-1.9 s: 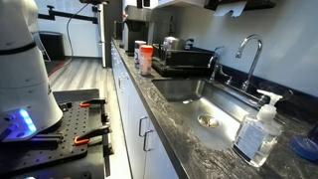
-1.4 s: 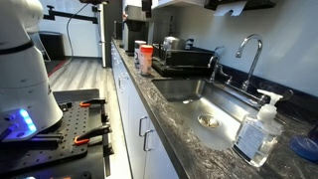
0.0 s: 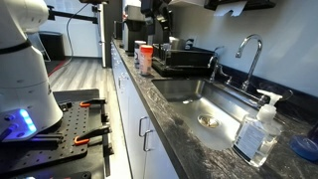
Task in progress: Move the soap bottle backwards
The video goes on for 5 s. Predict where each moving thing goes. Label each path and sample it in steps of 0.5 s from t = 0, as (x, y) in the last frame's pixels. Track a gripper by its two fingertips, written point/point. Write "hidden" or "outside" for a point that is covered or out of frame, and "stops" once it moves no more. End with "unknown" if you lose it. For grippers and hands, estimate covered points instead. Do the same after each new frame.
gripper: (153, 35)/(166, 43) (157, 35)/(179, 44) (162, 53)/(194, 59) (186, 66)/(220, 72) (188, 68)/(222, 73) (195, 83)/(228, 87) (213, 98)/(246, 102) (229, 106)/(261, 109) (233, 119)/(265, 124) (237, 124)/(265, 127) (243, 129)/(266, 129)

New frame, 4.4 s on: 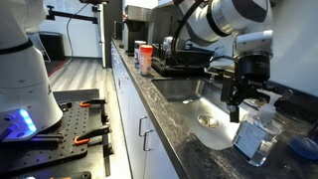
clear soap pump bottle: (258, 133) (261, 133) (265, 133) (280, 132) (293, 119) (294, 114) (292, 113) (294, 113) (300, 114) (309, 117) (313, 119)
gripper: (236, 123)/(265, 127) (241, 127)/(265, 128) (253, 134)/(266, 133) (270, 133)/(281, 132) (286, 119)/(299, 117) (290, 110)/(304, 108) (284, 114)/(298, 112) (284, 114)/(298, 112) (292, 114)/(306, 112) (306, 115)/outside (316, 120)/outside

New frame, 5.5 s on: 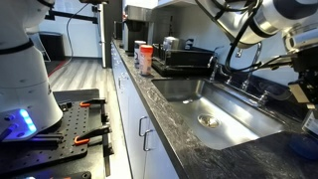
clear soap pump bottle: (316, 121) (313, 124) (311, 125) stops
gripper: outside outside (316, 122)/outside (315, 122)/outside (315, 122)/outside (311, 121)/outside (308, 119)/outside (303, 115)/outside (291, 106)/(309, 101) (284, 93)/(294, 87) (267, 88)/(272, 82)

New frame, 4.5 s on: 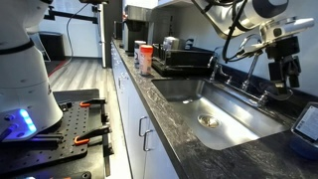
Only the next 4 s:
gripper: (285, 94)/(295, 87) (269, 88)/(274, 82) (251, 83)/(253, 78) (240, 78)/(238, 73) (237, 76)/(232, 71) (237, 77)/(231, 72) (216, 74)/(208, 69) (197, 72)/(187, 68) (190, 70)/(177, 67)

